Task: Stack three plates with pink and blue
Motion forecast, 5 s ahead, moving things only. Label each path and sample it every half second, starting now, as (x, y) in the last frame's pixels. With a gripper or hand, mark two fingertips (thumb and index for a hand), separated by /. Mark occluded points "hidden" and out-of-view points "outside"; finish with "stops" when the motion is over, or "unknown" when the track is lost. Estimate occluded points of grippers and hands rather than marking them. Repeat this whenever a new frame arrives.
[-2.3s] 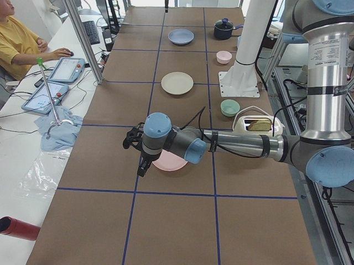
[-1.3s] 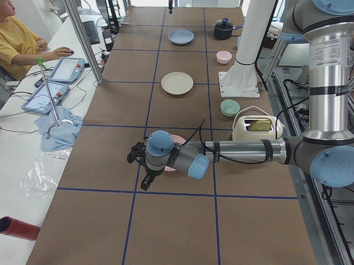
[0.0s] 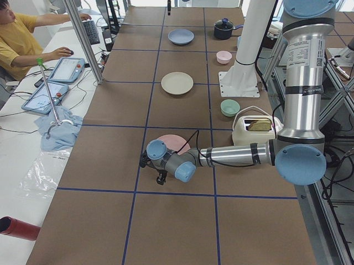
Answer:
pink plate: (171, 153) (172, 143) (173, 132) (174, 120) (178, 93) (181, 78) (181, 76) (178, 82) stops
hand on the right: (86, 19)/(91, 18) (71, 25)/(72, 26) (56, 32)/(53, 34) (42, 38)/(37, 42) (43, 46)/(44, 49) outside outside outside outside outside outside
robot's left gripper: (164, 180)/(170, 166) (166, 178)/(171, 166) (171, 167)/(172, 165) (169, 138)/(170, 137) (173, 108)/(173, 107) (180, 89)/(180, 88) (179, 87)/(179, 86) (178, 90)/(179, 85) (177, 87)/(178, 75) (175, 85)/(176, 72) (175, 85)/(176, 72)
robot's right gripper: (170, 16)/(170, 12) (170, 16)/(170, 12) (171, 16)/(170, 12) (171, 16)/(171, 13) (171, 18)/(171, 14) (172, 19)/(171, 15) (172, 19)/(172, 15) (172, 19)/(172, 15) (175, 22)/(174, 18) (180, 27)/(179, 23) (182, 31)/(180, 28)

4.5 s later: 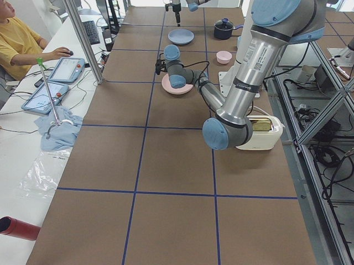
blue plate: (181, 36) (181, 36) (181, 36) (178, 40) (174, 45) (173, 55) (178, 70) (180, 74) (178, 79) stops
hand on the left: (68, 51)/(73, 53) (68, 51)/(73, 53) (68, 51)/(73, 53) (68, 52)/(73, 53) (68, 52)/(73, 53) (63, 48)/(68, 49) (52, 41)/(57, 43) (47, 45)/(51, 49) stops
hand on the right: outside outside outside outside outside outside (42, 44)/(45, 47) (43, 44)/(48, 46) (46, 42)/(51, 45) stops
robot's left gripper: (175, 85)/(176, 72) (175, 85)/(176, 72) (174, 85)/(175, 72) (174, 86)/(175, 73) (170, 97)/(173, 84) (163, 113)/(169, 101) (162, 117)/(168, 104) (162, 117)/(168, 104) (162, 117)/(167, 105) (156, 131)/(163, 119) (142, 157)/(152, 144)
robot's right gripper: (180, 27)/(179, 23) (182, 31)/(180, 28) (181, 32)/(181, 30) (180, 30)/(180, 30) (177, 30)/(177, 30) (179, 51)/(179, 51) (184, 63)/(185, 63) (186, 66)/(187, 65) (179, 61)/(182, 60) (172, 46)/(175, 43) (170, 26)/(171, 21)

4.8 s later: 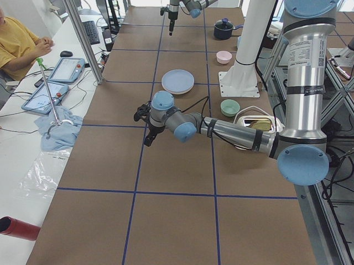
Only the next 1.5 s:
robot's left gripper: (149, 144)/(158, 131) (138, 170)/(149, 155) (136, 173)/(148, 157) (136, 173)/(148, 158)
robot's right gripper: (171, 36)/(173, 32) (171, 16)/(171, 12) (173, 12)/(173, 8) (174, 13)/(174, 9)

